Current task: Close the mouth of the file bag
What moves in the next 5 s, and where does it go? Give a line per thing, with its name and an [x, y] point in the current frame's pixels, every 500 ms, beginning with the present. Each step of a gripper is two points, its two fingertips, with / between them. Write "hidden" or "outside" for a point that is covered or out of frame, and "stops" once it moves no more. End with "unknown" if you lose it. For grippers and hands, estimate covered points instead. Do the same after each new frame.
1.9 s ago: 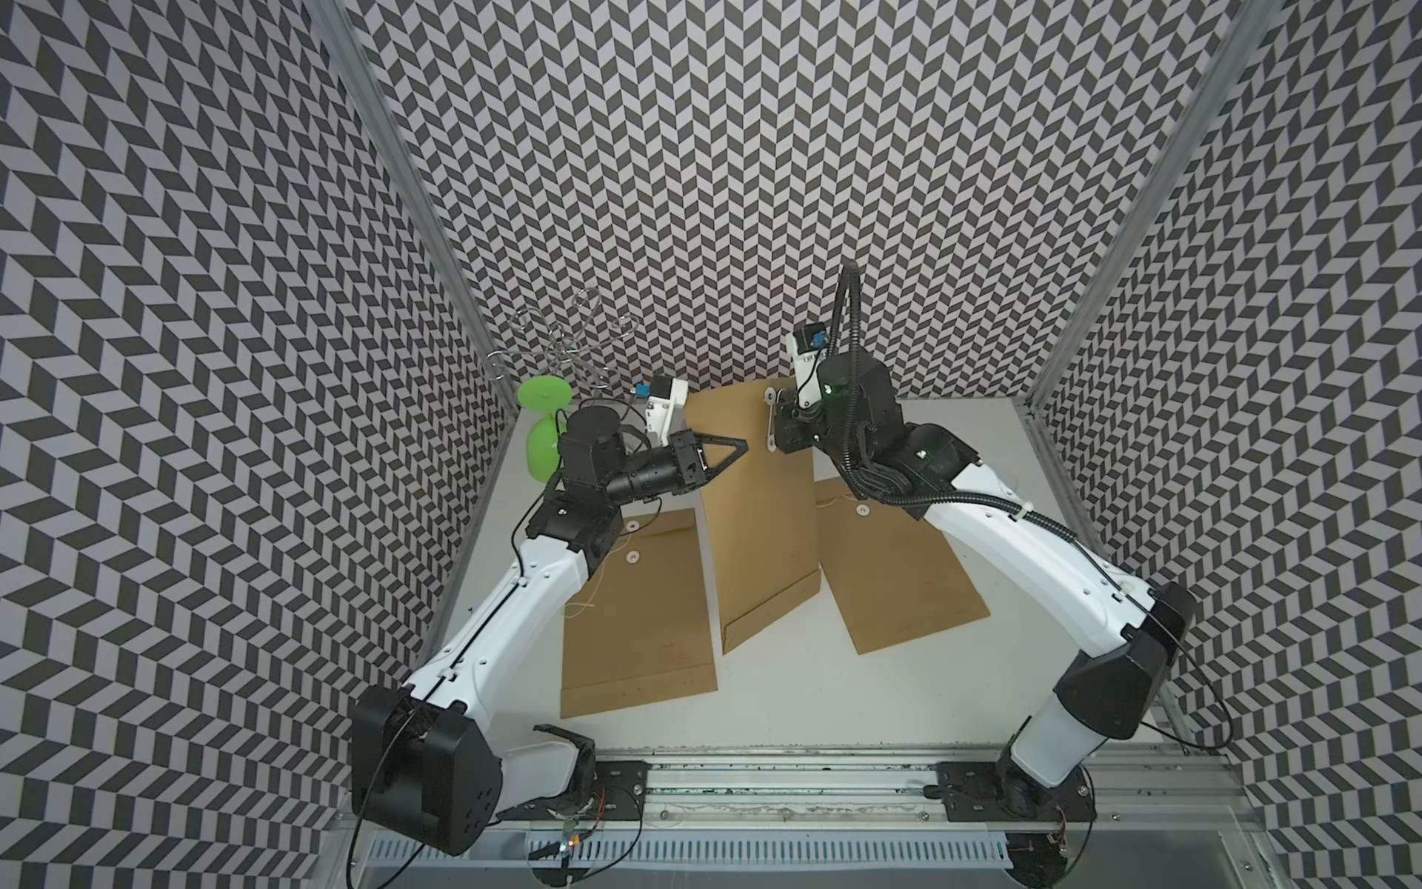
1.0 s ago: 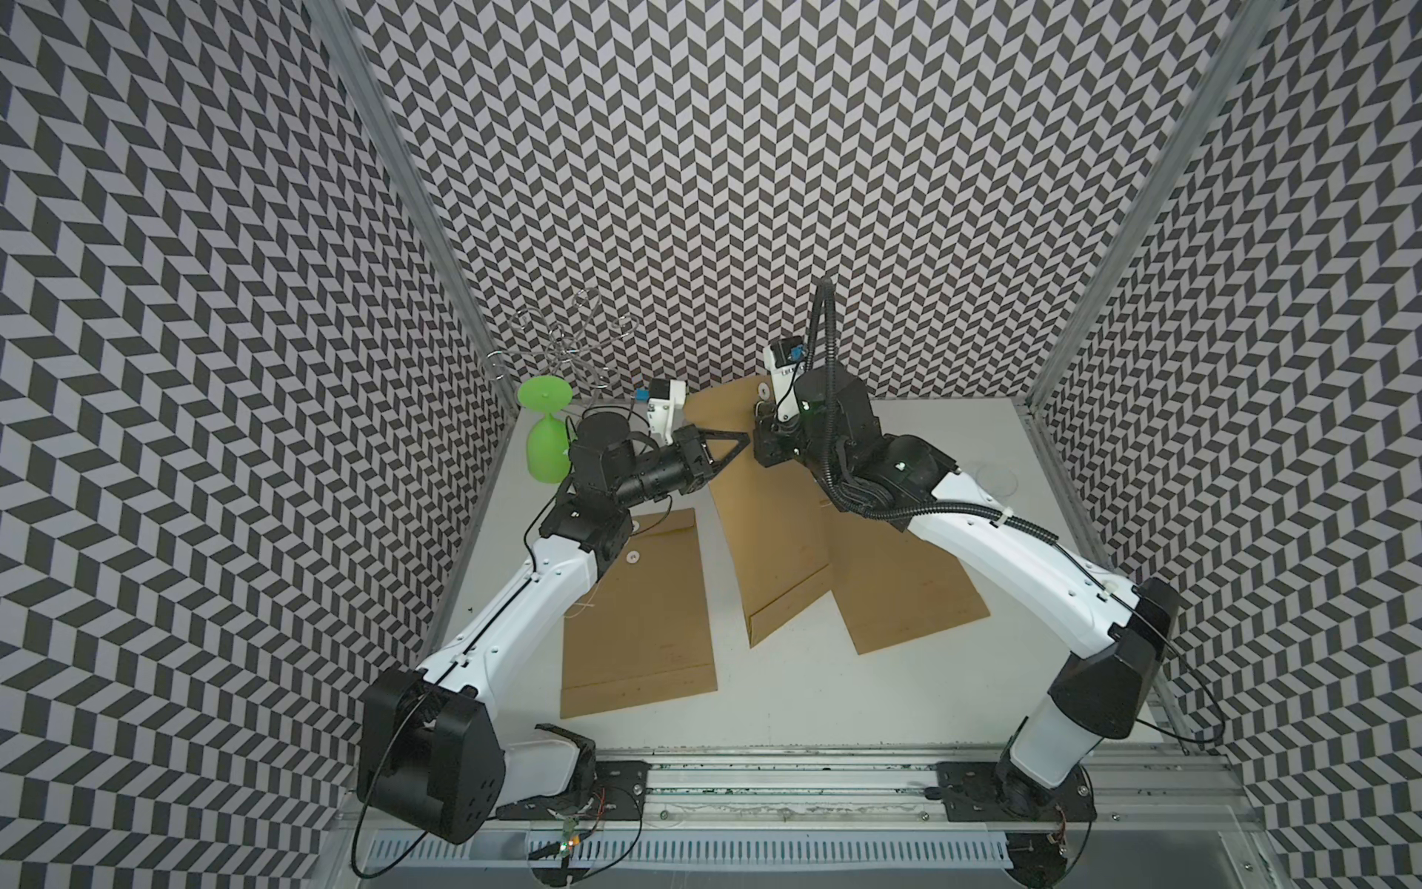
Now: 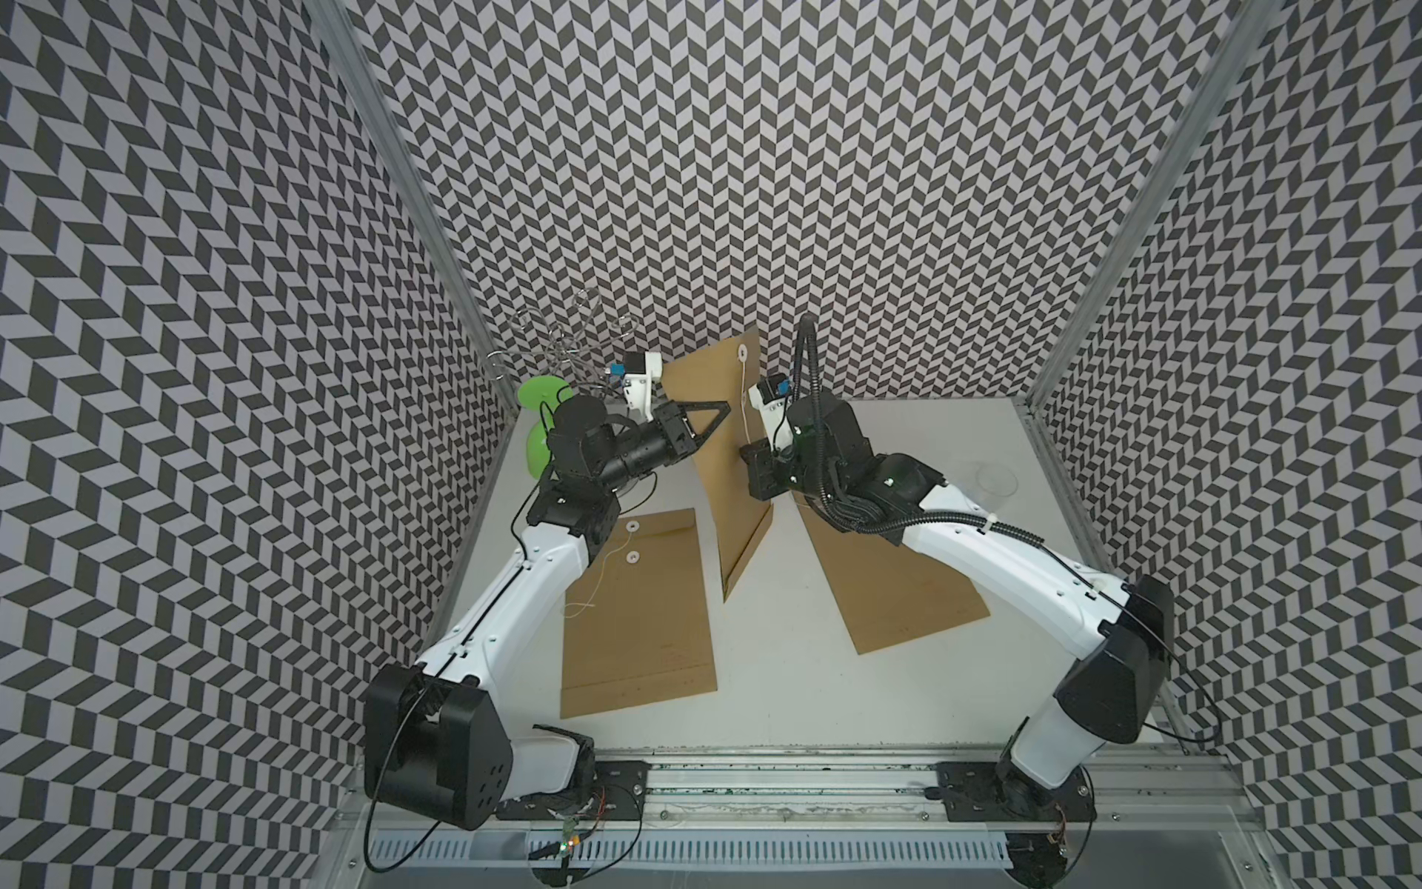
brown paper file bag: [726, 456] [731, 452] [735, 448] [740, 444] [742, 443] [744, 442] [741, 442] [748, 454] [755, 468] [760, 477] [762, 483]
robot's left gripper: [728, 408]/[729, 407] [731, 404]/[732, 404] [734, 401]/[734, 401] [733, 399]/[733, 398] [732, 396]/[733, 396] [732, 396]/[732, 396] [744, 411]/[744, 411] [750, 425]/[750, 425] stops
robot's right gripper: [740, 453]/[741, 452] [741, 456]/[743, 455] [749, 453]/[750, 452] [746, 457]/[749, 455] [747, 457]/[753, 453] [756, 456]/[757, 456] [773, 435]/[774, 435] [794, 404]/[796, 404] [802, 392]/[804, 392] [784, 400]/[786, 399] [778, 410]/[780, 409]

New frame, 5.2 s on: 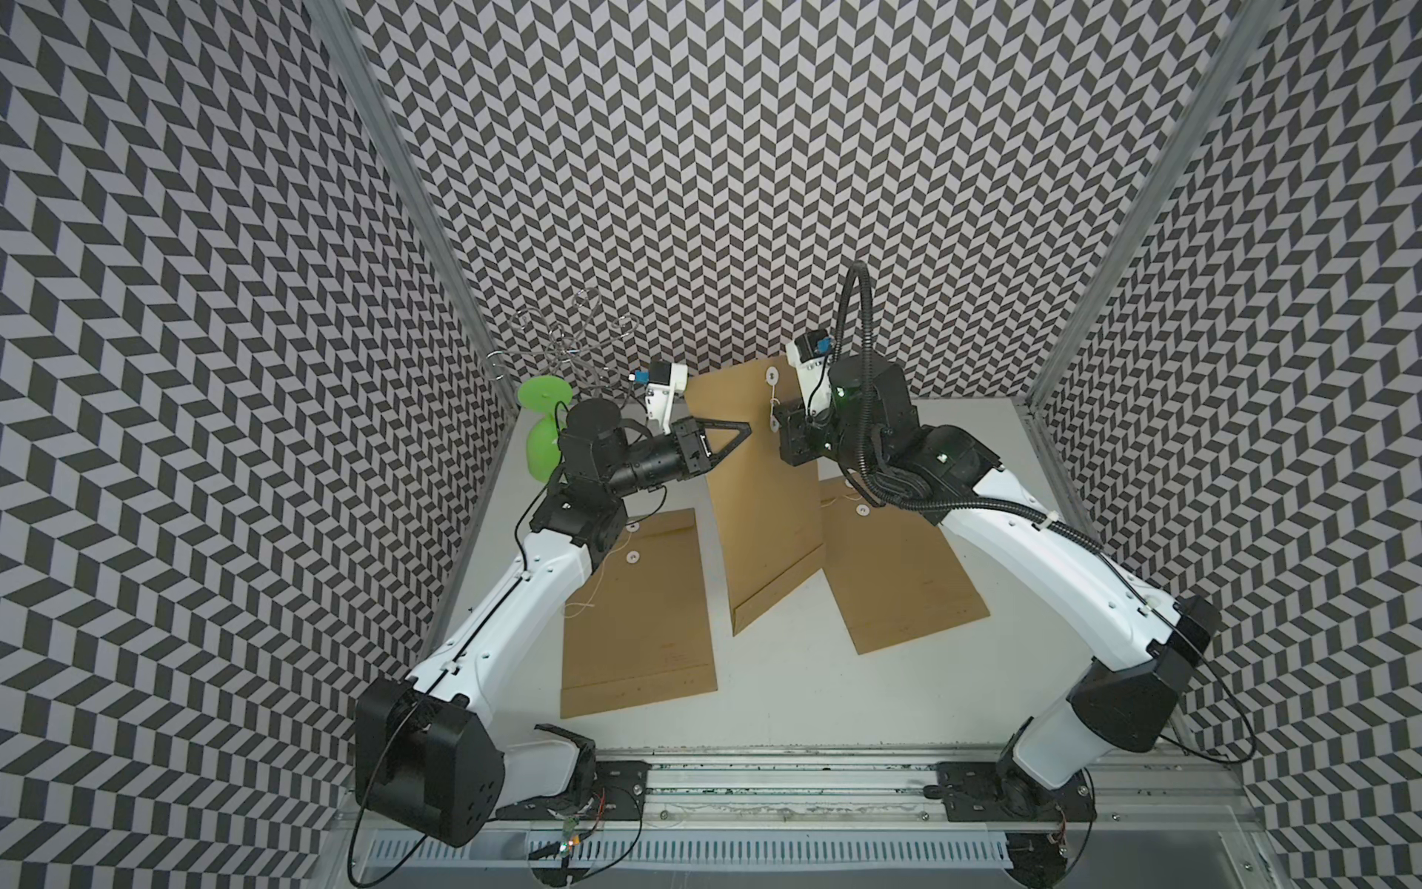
brown paper file bag: [762, 485] [761, 489] [763, 495] [756, 494] [745, 483] [747, 450] [737, 444] [734, 444] [736, 442] [740, 442] [751, 442]
robot's right gripper: [775, 410]/[777, 409] [769, 415]/[771, 414] [755, 421]/[756, 420] [742, 436]/[743, 436] [744, 439]/[745, 438] [752, 438]/[754, 438] [754, 436]/[755, 435] [754, 437]/[755, 436] [754, 437]/[756, 436] [761, 435]/[769, 430] [789, 488]/[812, 480]

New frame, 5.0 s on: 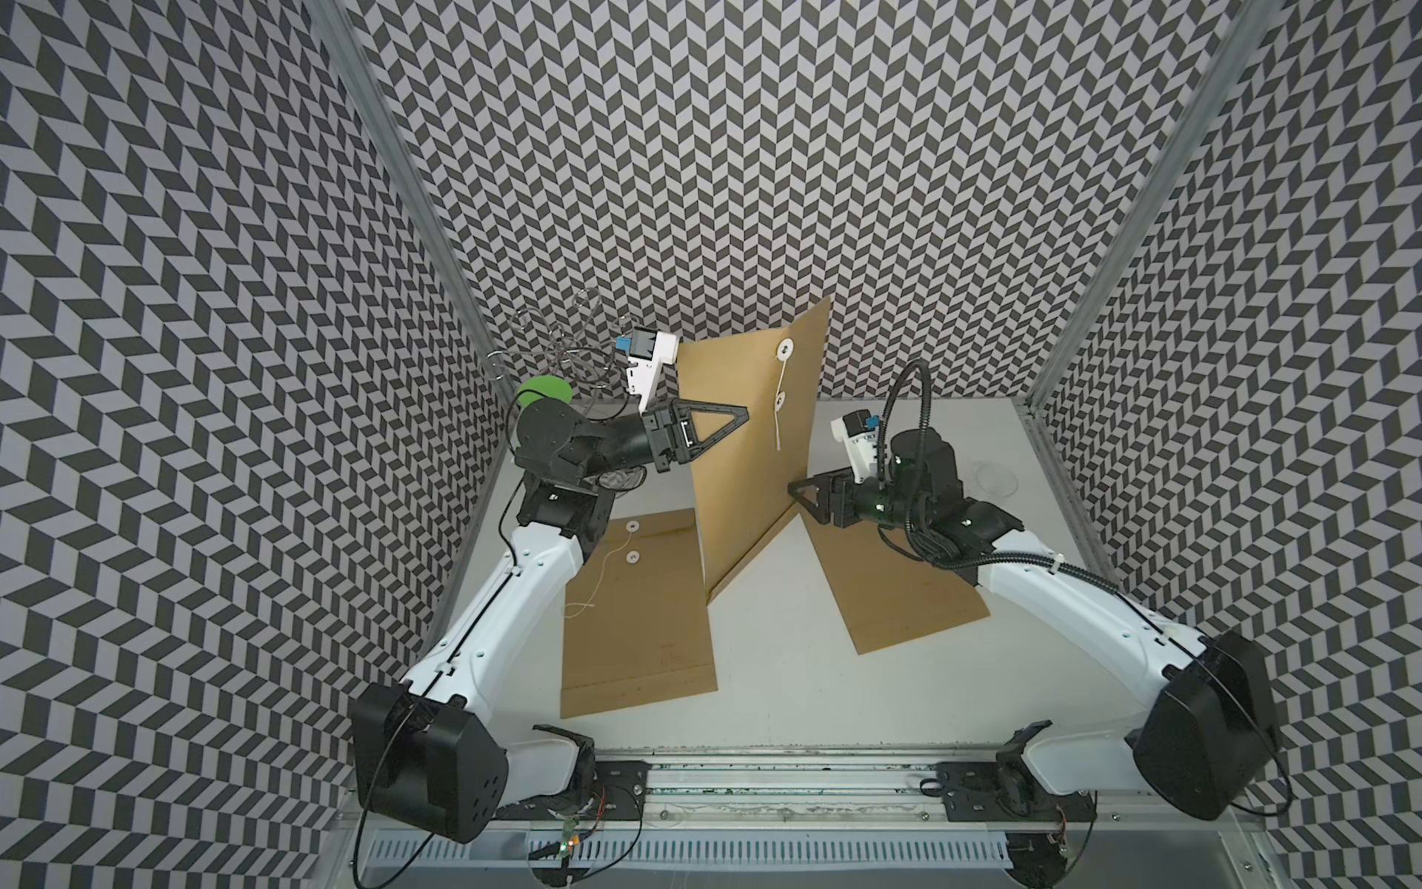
brown paper file bag: [751, 442] [760, 440] [775, 458] [775, 458] [770, 463] [810, 493] [819, 521] [818, 547] [818, 563] stops
robot's left gripper: [747, 412]/[746, 413] [732, 398]/[732, 398] [747, 412]/[748, 412] [745, 412]/[745, 412] [717, 407]/[718, 407] [682, 427]/[700, 421] [669, 496]/[698, 490] [681, 530]/[712, 531] [681, 514]/[702, 519] [677, 515]/[693, 521] [673, 505]/[692, 512]
robot's right gripper: [789, 488]/[812, 480] [831, 467]/[866, 458] [824, 456]/[850, 440] [828, 472]/[831, 457] [837, 463]/[838, 462] [851, 488]/[851, 488] [869, 527]/[870, 527] [866, 545]/[867, 545] stops

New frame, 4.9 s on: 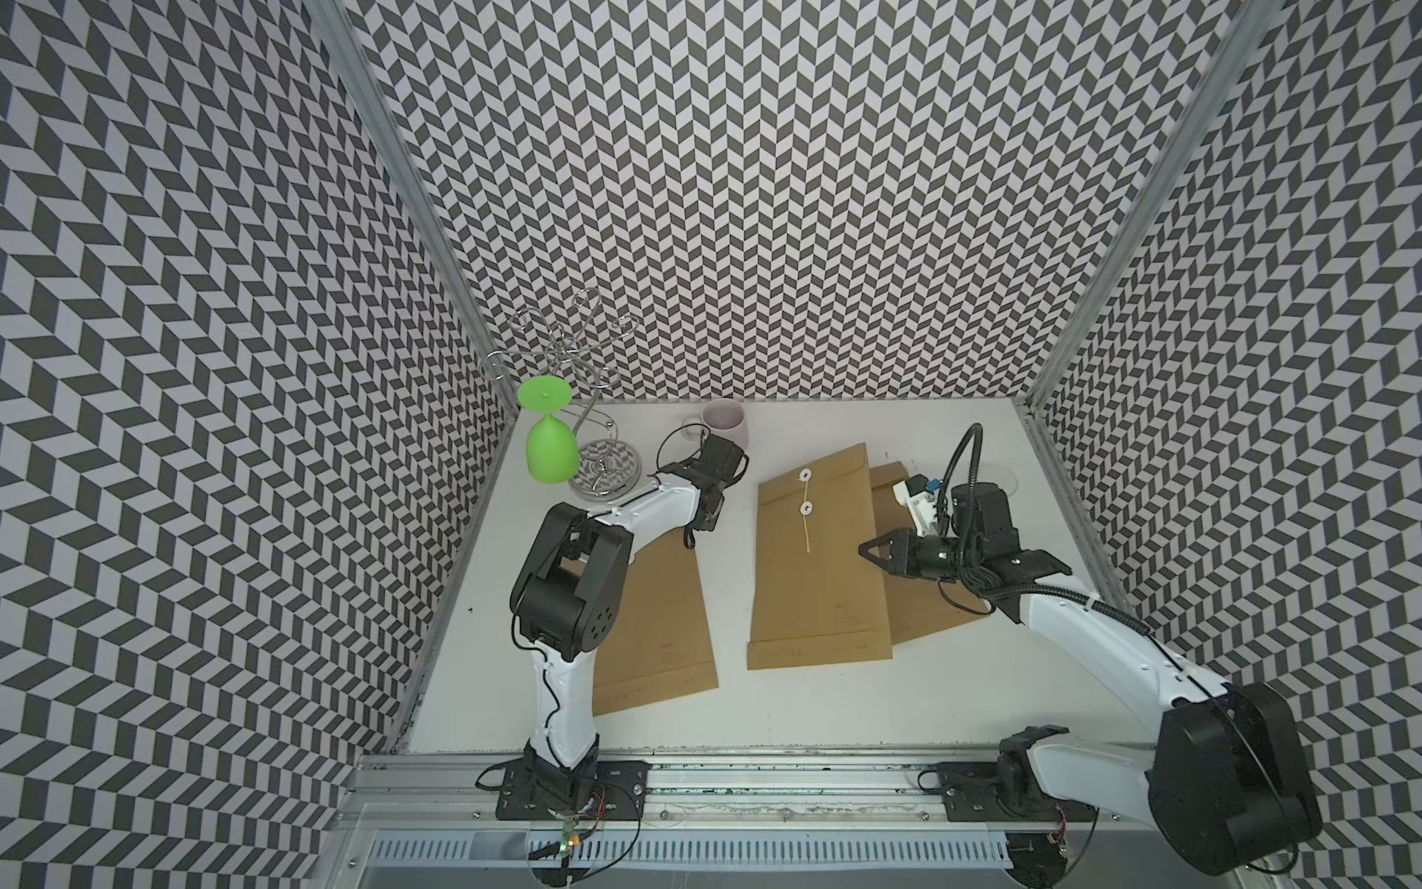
robot's left gripper: [673, 503]/[692, 510] [669, 512]/[689, 520] [665, 513]/[684, 521] [669, 518]/[683, 523] [667, 537]/[685, 536] [628, 564]/[643, 555] [616, 593]/[627, 582] [629, 599]/[636, 590] stops
robot's right gripper: [859, 550]/[860, 551] [859, 550]/[860, 551] [859, 551]/[860, 552] [860, 551]/[861, 551] [844, 541]/[845, 541] [847, 530]/[880, 524] [719, 621]/[748, 619] [687, 663]/[720, 671] [673, 653]/[702, 664] [673, 623]/[695, 635] [684, 625]/[715, 637]

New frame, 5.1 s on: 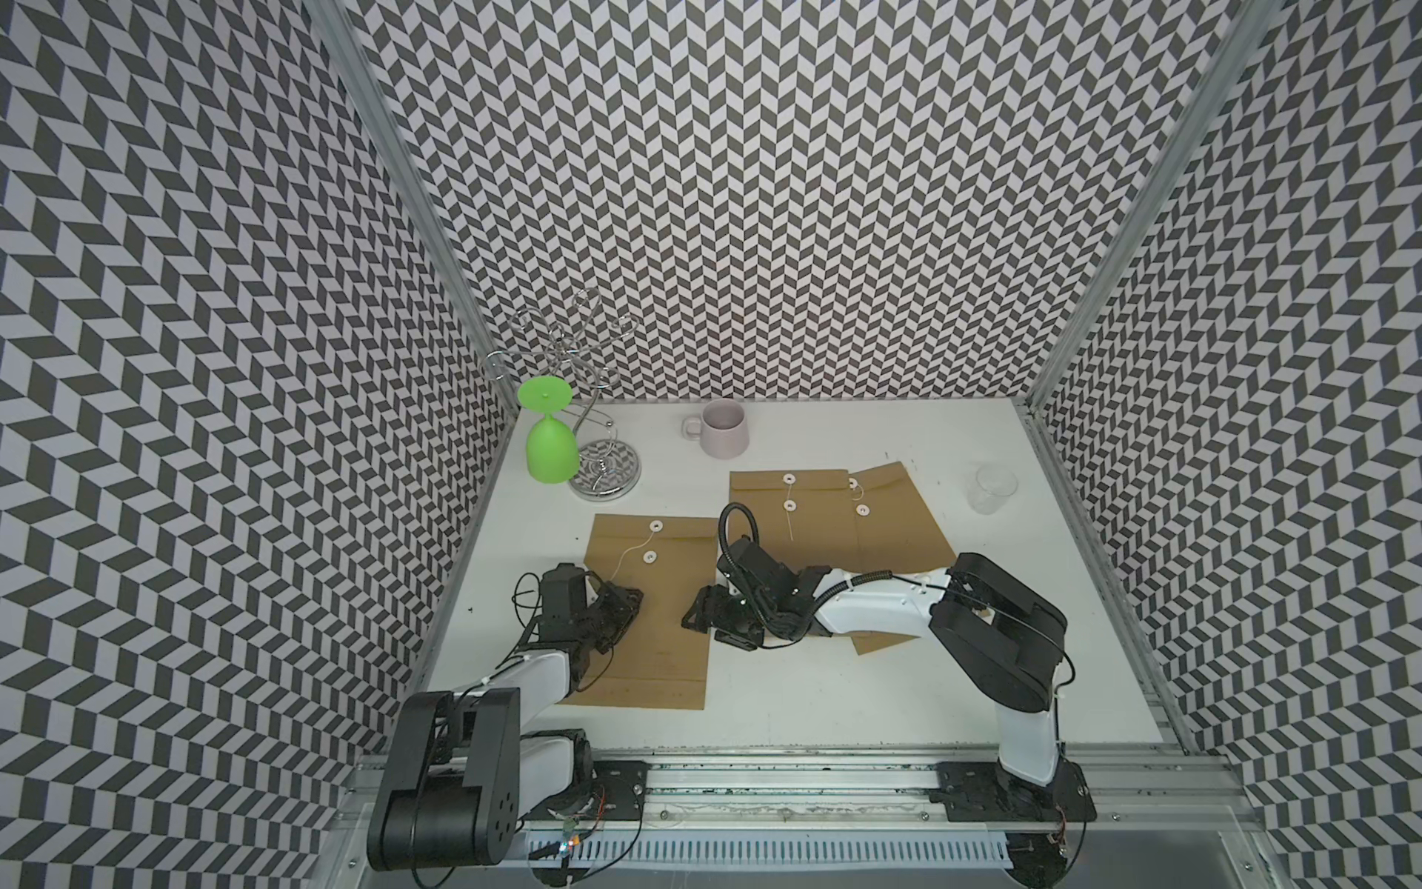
brown paper file bag: [647, 609] [649, 611] [653, 622] [653, 623] [654, 625] [657, 624] [654, 623] [653, 622] [648, 621] [651, 573] [687, 540]
robot's left gripper: [637, 603]/[642, 596] [646, 606]/[650, 599] [645, 615]/[650, 607] [646, 616]/[651, 609] [646, 622]/[651, 615] [651, 623]/[656, 616] [651, 623]/[656, 615] [653, 623]/[658, 616] [655, 627]/[661, 618] [624, 529]/[645, 512] [621, 470]/[652, 456]
robot's right gripper: [683, 625]/[714, 637] [676, 627]/[700, 637] [684, 630]/[695, 636] [692, 638]/[721, 654] [700, 633]/[717, 646] [692, 633]/[706, 643] [692, 631]/[713, 648] [700, 644]/[707, 649] [697, 649]/[698, 650] [680, 598]/[682, 598] [783, 549]/[784, 549]

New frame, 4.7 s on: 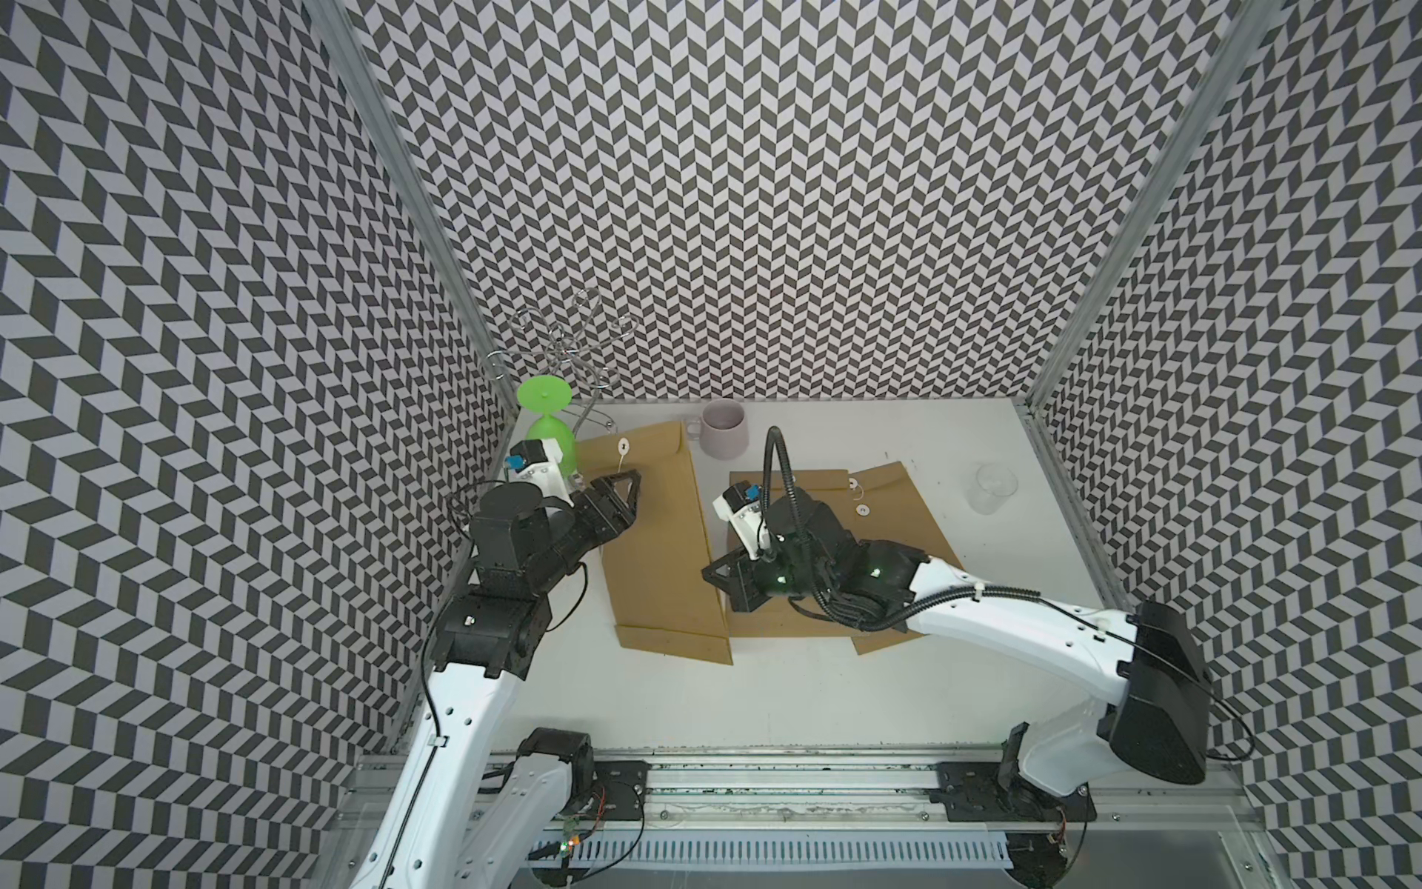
brown paper file bag: [658, 542] [706, 539] [743, 531] [733, 513] [724, 523] [724, 524] [728, 528] [737, 539] [744, 548] [751, 558] [754, 561]
robot's left gripper: [609, 491]/[638, 475] [634, 496]/[660, 480] [633, 507]/[649, 492] [640, 484]/[652, 483] [666, 473]/[667, 475] [661, 480]/[661, 481] [675, 505]/[675, 506] [686, 513]/[686, 514] [691, 506]/[690, 521] [688, 483]/[686, 493] [695, 488]/[695, 489]
robot's right gripper: [705, 571]/[707, 570] [793, 561]/[794, 560] [806, 557]/[807, 556] [801, 561]/[802, 559] [807, 555]/[808, 554] [812, 542]/[826, 512] [811, 492]/[825, 459] [808, 479]/[804, 463] [801, 470]/[801, 469] stops

